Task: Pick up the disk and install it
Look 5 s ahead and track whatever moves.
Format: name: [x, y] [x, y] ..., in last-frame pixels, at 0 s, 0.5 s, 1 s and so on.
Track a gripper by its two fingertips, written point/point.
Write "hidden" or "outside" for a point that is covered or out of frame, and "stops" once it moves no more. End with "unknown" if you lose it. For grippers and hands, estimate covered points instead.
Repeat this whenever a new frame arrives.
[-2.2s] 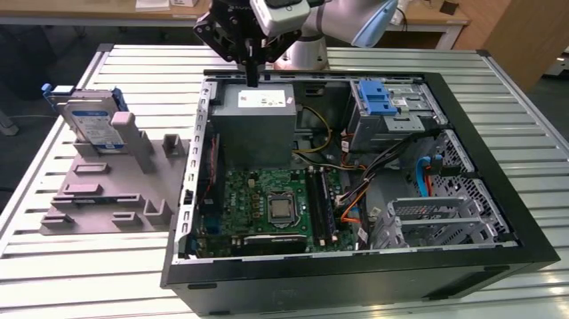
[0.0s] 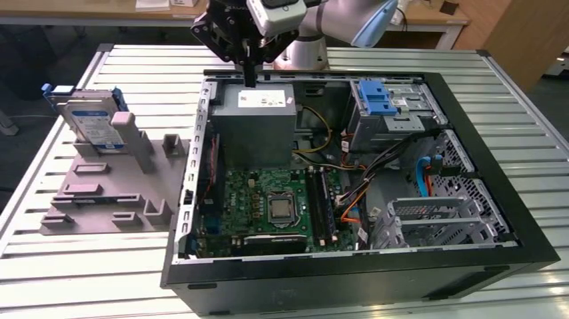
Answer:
gripper: [253, 86]/[252, 86] [252, 86]/[251, 86] [251, 86]/[250, 86] [245, 87]/[244, 87] [244, 87]/[244, 87] [243, 88]/[243, 88] [236, 90]/[236, 90] stops

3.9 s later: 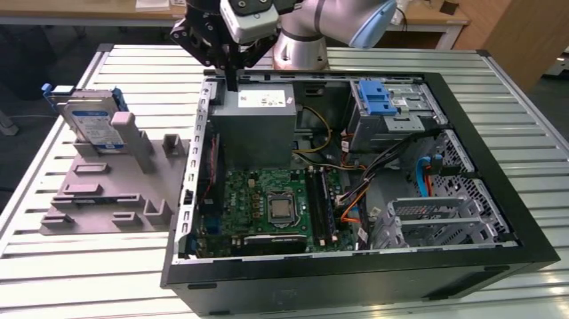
gripper: [235, 90]/[235, 90] [233, 89]/[232, 89] [232, 88]/[232, 88] [232, 88]/[232, 88] [232, 88]/[231, 88] [231, 88]/[231, 88] [225, 86]/[224, 86] stops

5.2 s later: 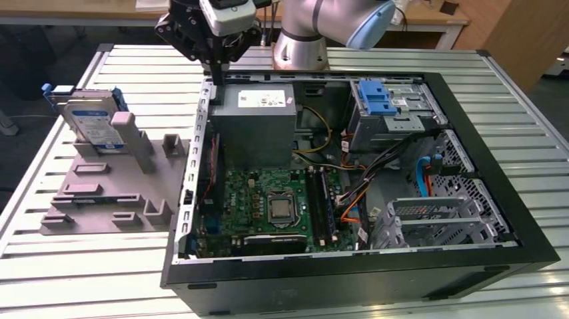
gripper: [222, 85]/[222, 85] [222, 84]/[221, 84] [222, 84]/[221, 84] [221, 84]/[221, 84] [221, 83]/[221, 83] [220, 83]/[220, 83] [217, 80]/[217, 80] [208, 79]/[208, 79] [197, 79]/[197, 79] [191, 80]/[191, 80] [184, 78]/[184, 78]

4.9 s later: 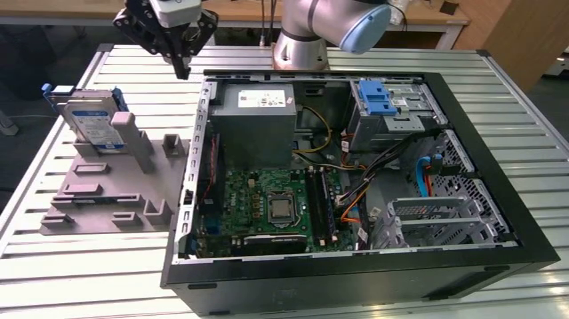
gripper: [186, 79]/[186, 79] [175, 78]/[175, 78] [165, 79]/[165, 79] [158, 80]/[157, 80] [154, 80]/[153, 80] [144, 80]/[143, 80] [134, 77]/[134, 77] [123, 78]/[123, 78] [113, 78]/[112, 78] [106, 78]/[105, 78] [99, 79]/[99, 79]

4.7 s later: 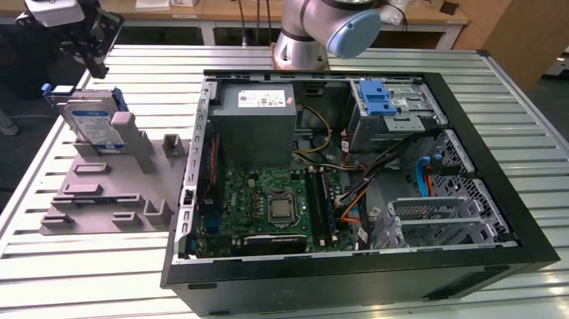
gripper: [103, 78]/[103, 78] [96, 80]/[96, 80] [89, 80]/[89, 80] [80, 81]/[80, 81] [71, 80]/[71, 80] [64, 80]/[63, 80] stops

